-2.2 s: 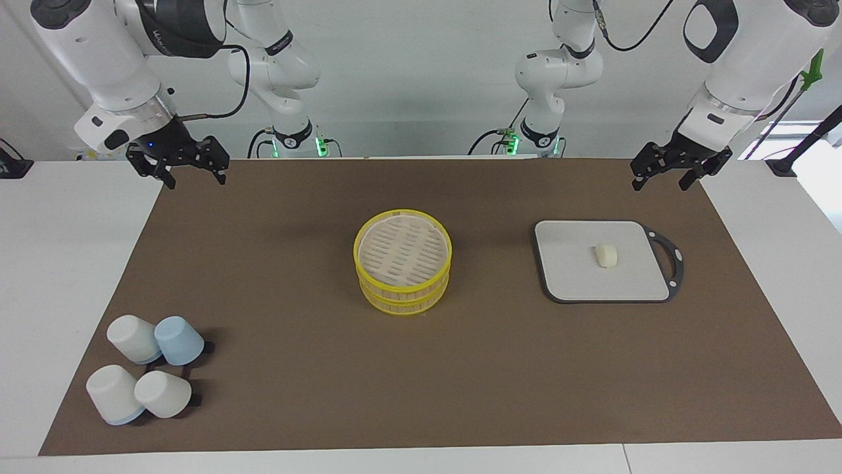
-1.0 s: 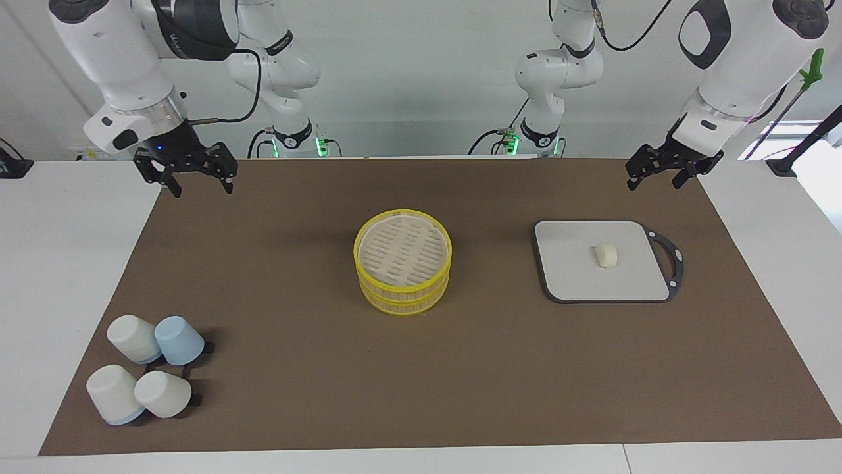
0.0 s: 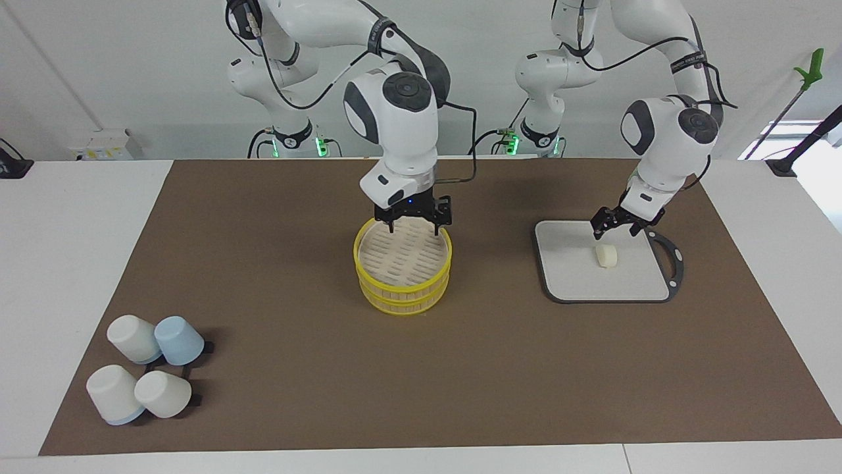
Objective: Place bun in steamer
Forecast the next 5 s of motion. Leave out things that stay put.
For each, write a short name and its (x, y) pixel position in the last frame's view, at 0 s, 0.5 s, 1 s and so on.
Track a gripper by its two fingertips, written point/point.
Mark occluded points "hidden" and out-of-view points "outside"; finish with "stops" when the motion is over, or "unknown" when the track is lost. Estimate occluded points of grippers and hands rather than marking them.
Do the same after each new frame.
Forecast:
yellow-rimmed steamer lid: (403, 254) (403, 254) (403, 254) (403, 253) (372, 252) (277, 271) (213, 280) (197, 276) (195, 274) (198, 274) (253, 265)
small white bun: (606, 255) (606, 255) (606, 255) (607, 256) (610, 252) (561, 240) (474, 248) (419, 264) (407, 268) stops
robot's left gripper: (597, 238)/(631, 234) (595, 253)/(626, 250) (593, 255)/(624, 251) (597, 257)/(613, 255) (600, 253)/(613, 251) (566, 237)/(582, 233) (456, 243)/(473, 237) (399, 263)/(416, 257) (393, 266)/(410, 261) (392, 267)/(425, 254) (446, 260)/(477, 241)
robot's right gripper: (393, 231)/(434, 234) (429, 241)/(468, 244) (436, 245)/(472, 247) (447, 249)/(457, 250) (434, 250)/(438, 250) (321, 258)/(325, 258) (258, 268)/(263, 267) (254, 264)/(259, 264) (253, 263)/(258, 263) (253, 263)/(258, 263) (300, 263)/(304, 264)

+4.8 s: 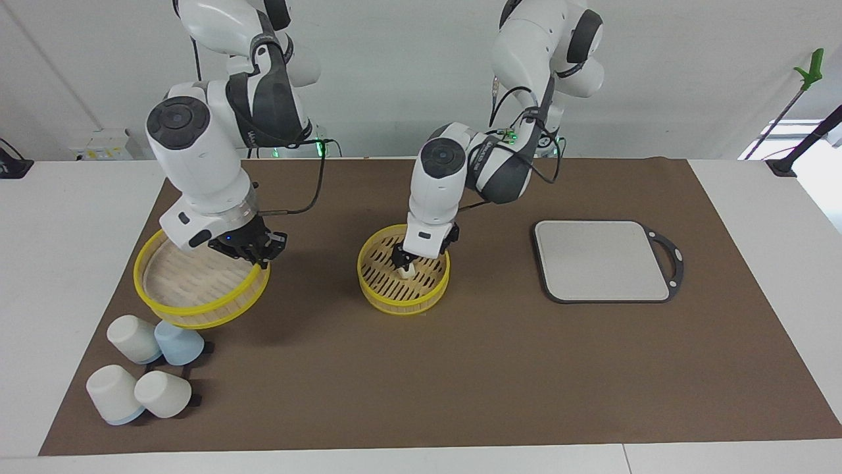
yellow-rimmed steamer lid: (201, 275) (322, 252) (388, 253) (398, 254) stops
robot's left gripper: (407, 268)/(439, 252) (526, 252)/(557, 231) (634, 199)/(672, 189) (630, 187)/(670, 181) (622, 173)/(661, 171) (625, 181)/(666, 181) stops
robot's right gripper: (261, 265)/(266, 266) (374, 254)/(378, 254) (433, 260)/(437, 261) (448, 262)/(452, 263) (445, 268)/(449, 269) (445, 270)/(449, 271) (422, 261)/(448, 267) (282, 234)/(329, 232) (206, 228)/(253, 223) (190, 219)/(237, 216) (182, 211)/(230, 208)

